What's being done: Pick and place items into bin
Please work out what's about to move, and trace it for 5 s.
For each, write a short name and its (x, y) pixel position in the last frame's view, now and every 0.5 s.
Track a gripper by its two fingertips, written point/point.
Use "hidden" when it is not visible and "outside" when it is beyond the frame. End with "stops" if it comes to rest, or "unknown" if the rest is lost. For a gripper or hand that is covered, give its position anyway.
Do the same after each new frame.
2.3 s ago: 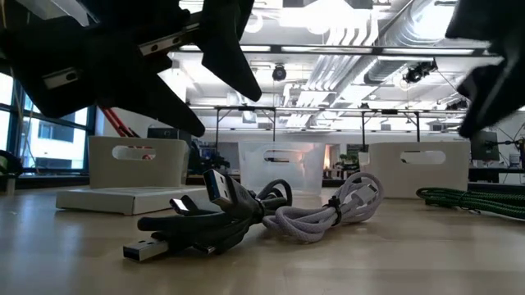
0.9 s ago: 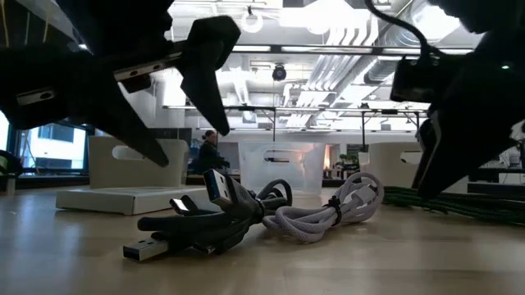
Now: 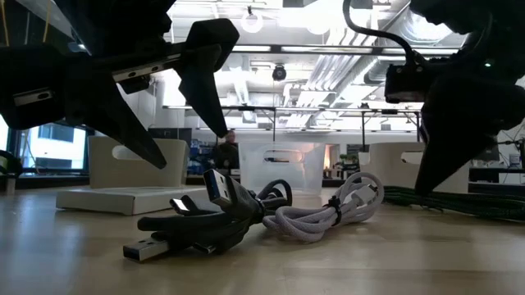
green braided cable: (454, 203) (454, 203) (454, 202) (445, 192) (403, 146) (361, 99) (319, 81) (288, 103) (279, 131) (280, 153) (281, 176)
robot's left gripper: (220, 117)/(165, 142) (220, 117)/(165, 142) (220, 117)/(165, 142) (221, 116)/(166, 142) (217, 120)/(162, 145) (196, 134)/(142, 158) (205, 109)/(155, 134) (202, 100)/(154, 125) (198, 103)/(150, 128) (192, 106)/(143, 132) (197, 102)/(150, 127)
robot's right gripper: (419, 194)/(418, 193) (421, 195)/(422, 195) (433, 219)/(436, 217) (422, 215)/(422, 214) (397, 201)/(396, 201) (356, 115)/(356, 116) (306, 78)/(307, 79) (279, 108)/(281, 110) (259, 132)/(261, 134) (262, 134)/(262, 134) (295, 95)/(295, 95)

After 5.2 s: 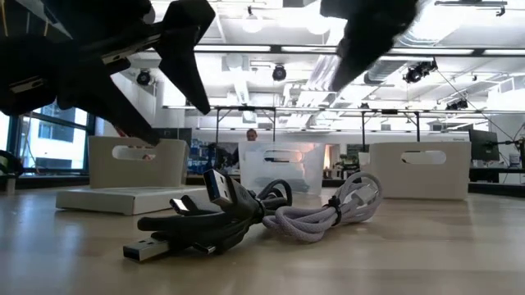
white cable: hidden hidden hidden hidden hidden hidden (376, 132) (312, 95) (296, 117) (284, 134) (280, 154)
robot's left gripper: (205, 95)/(159, 121) (217, 82)/(174, 109) (228, 70)/(187, 98) (232, 66)/(196, 93) (232, 66)/(196, 93) (230, 68)/(193, 96) (224, 75)/(187, 103) (207, 88)/(166, 116) (172, 84)/(129, 115) (173, 81)/(132, 112) (173, 81)/(133, 112)
robot's right gripper: (332, 90)/(332, 91) (454, 69)/(443, 74) outside outside outside (491, 208)/(486, 206) (353, 139)/(352, 138) (286, 82)/(286, 82) (276, 115)/(277, 114) (275, 138)/(276, 138) (266, 137)/(271, 137)

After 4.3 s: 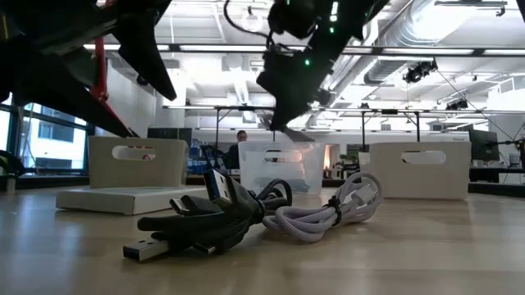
white cable: (286, 129) (281, 142) (279, 172) stops
lavender braided cable: (326, 209) (326, 209) (326, 209) (326, 209) (326, 209) (326, 209) (324, 209) (318, 208) (314, 200) (321, 181) (314, 164)
robot's left gripper: (171, 83)/(129, 113) (173, 81)/(133, 112) (173, 81)/(133, 112) (175, 79)/(135, 110) (177, 77)/(139, 107) (182, 72)/(145, 102) stops
robot's right gripper: (273, 130)/(274, 130) (270, 139)/(272, 139) (264, 124)/(269, 124) (288, 81)/(284, 85) (336, 94)/(321, 100) (359, 169)/(336, 164) (356, 190)/(333, 183) (353, 221)/(332, 213) (341, 215)/(338, 214) (348, 200)/(345, 199) (333, 120)/(332, 120)

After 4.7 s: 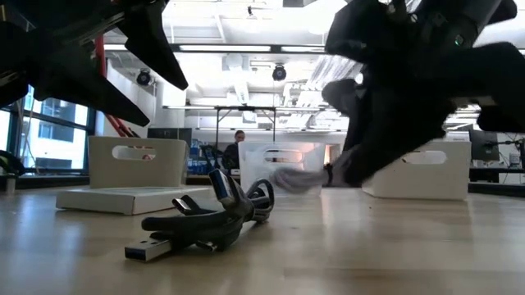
lavender braided cable: (323, 174) (308, 157) (293, 141) (281, 132) (281, 150) (281, 169) stops
black USB cable: (205, 217) (205, 217) (205, 217) (205, 217) (205, 217) (205, 217) (205, 217) (205, 217) (205, 217) (205, 217) (230, 219)
robot's left gripper: (183, 71)/(147, 102) (183, 71)/(148, 101) (185, 67)/(153, 98) (185, 67)/(153, 99) (184, 68)/(152, 99) (183, 69)/(151, 101) (192, 49)/(130, 77) (234, 122)/(165, 158) (238, 134)/(191, 147) (210, 136)/(164, 139) (287, 193)/(247, 212)
robot's right gripper: (347, 179)/(342, 178) (319, 90)/(318, 90) (299, 105)/(300, 104) (291, 138)/(292, 138) (286, 139)/(290, 138) (278, 124)/(278, 123) (279, 101)/(279, 100) (309, 61)/(304, 63) (387, 10)/(370, 24) outside/(406, 5) outside/(401, 11)

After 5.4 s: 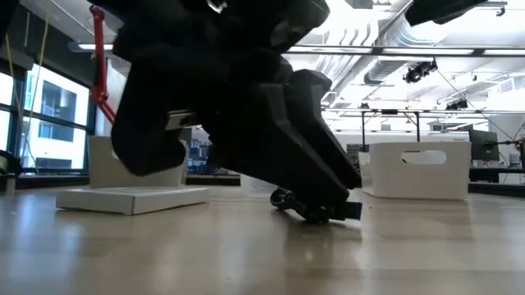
black USB cable: (315, 206) (315, 204) (315, 204) (315, 204) (315, 204) (315, 204) (313, 206) (314, 199) (319, 186) (319, 165) (298, 115)
robot's left gripper: (356, 162)/(344, 173) (283, 95)/(257, 106) (178, 97)/(155, 114) (146, 91)/(126, 108) (136, 78)/(116, 97) (138, 78)/(118, 96) (139, 76)/(120, 95) stops
robot's right gripper: (426, 6)/(408, 19) (413, 24)/(401, 34) (358, 83)/(356, 97) (313, 139)/(316, 145) (280, 132)/(296, 144) (287, 178)/(303, 184) (276, 206)/(294, 209) (276, 205)/(288, 205) (287, 208)/(291, 206) (297, 169)/(298, 169) (286, 97)/(287, 97)

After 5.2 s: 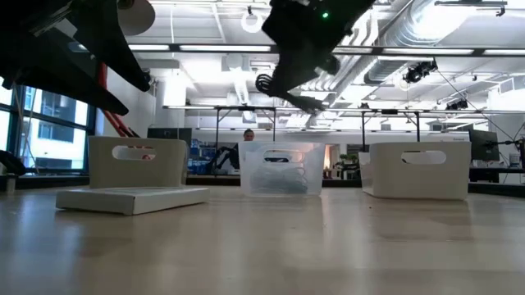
black USB cable: (290, 94) (286, 121) (283, 149) (281, 170) stops
robot's left gripper: (144, 72)/(126, 90) (146, 69)/(129, 87) (146, 69)/(129, 87) (145, 69)/(128, 88) (151, 62)/(136, 80) (154, 59)/(140, 77) (156, 58)/(142, 76) (157, 56)/(144, 74) (159, 52)/(147, 71) (158, 55)/(145, 73) (149, 67)/(133, 85)
robot's right gripper: (271, 94)/(272, 94) (272, 115)/(274, 115) (264, 119)/(269, 121) (272, 92)/(277, 95) (385, 60)/(383, 66) outside outside outside outside outside outside

